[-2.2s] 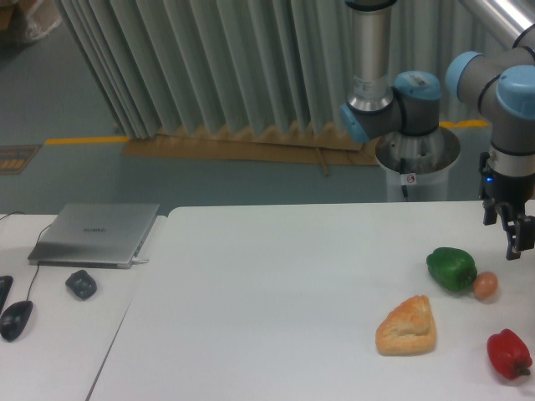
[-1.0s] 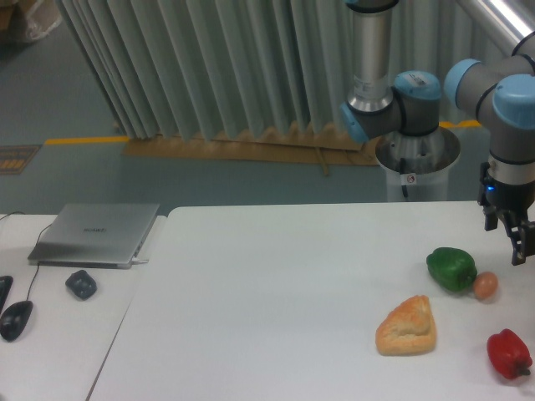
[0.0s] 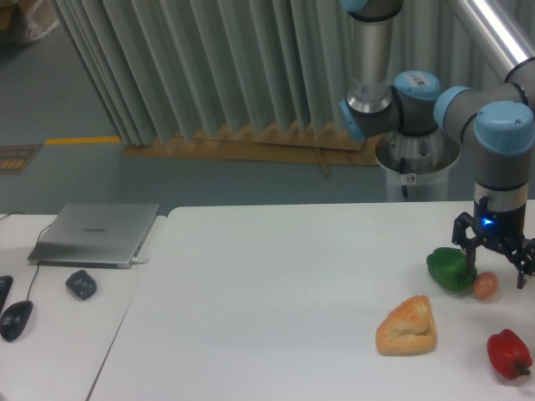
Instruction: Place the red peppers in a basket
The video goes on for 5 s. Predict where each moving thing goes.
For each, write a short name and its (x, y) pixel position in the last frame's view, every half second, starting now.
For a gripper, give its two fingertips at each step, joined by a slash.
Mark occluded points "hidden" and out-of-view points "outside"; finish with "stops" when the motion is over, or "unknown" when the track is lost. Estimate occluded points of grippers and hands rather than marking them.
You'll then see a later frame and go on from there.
red bell pepper: (509, 354) (509, 354) (509, 354) (509, 354) (509, 354) (509, 354) (509, 354) (510, 355) (511, 355) (497, 359) (497, 359)
gripper: (522, 284)/(474, 265) (529, 299)/(476, 286) outside/(481, 312) (530, 339)/(476, 331) outside/(489, 335) outside/(489, 339) outside/(490, 342) outside/(498, 346) (530, 350)/(499, 345) (517, 338)/(486, 332) outside/(486, 324)

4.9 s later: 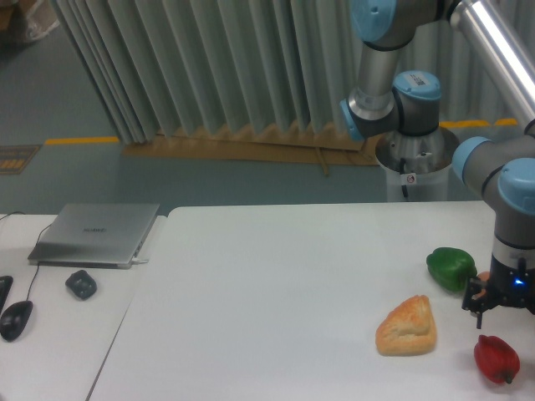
red bell pepper: (497, 359) (497, 359) (499, 360) (502, 361) (506, 361) (507, 359) (506, 348) (516, 320) (533, 296) hidden hidden
gripper: (533, 334)/(478, 325) outside/(492, 342) outside/(483, 352) outside/(480, 352) outside/(483, 354) (530, 359)/(488, 357) (527, 352)/(487, 348) outside/(495, 314) outside outside outside

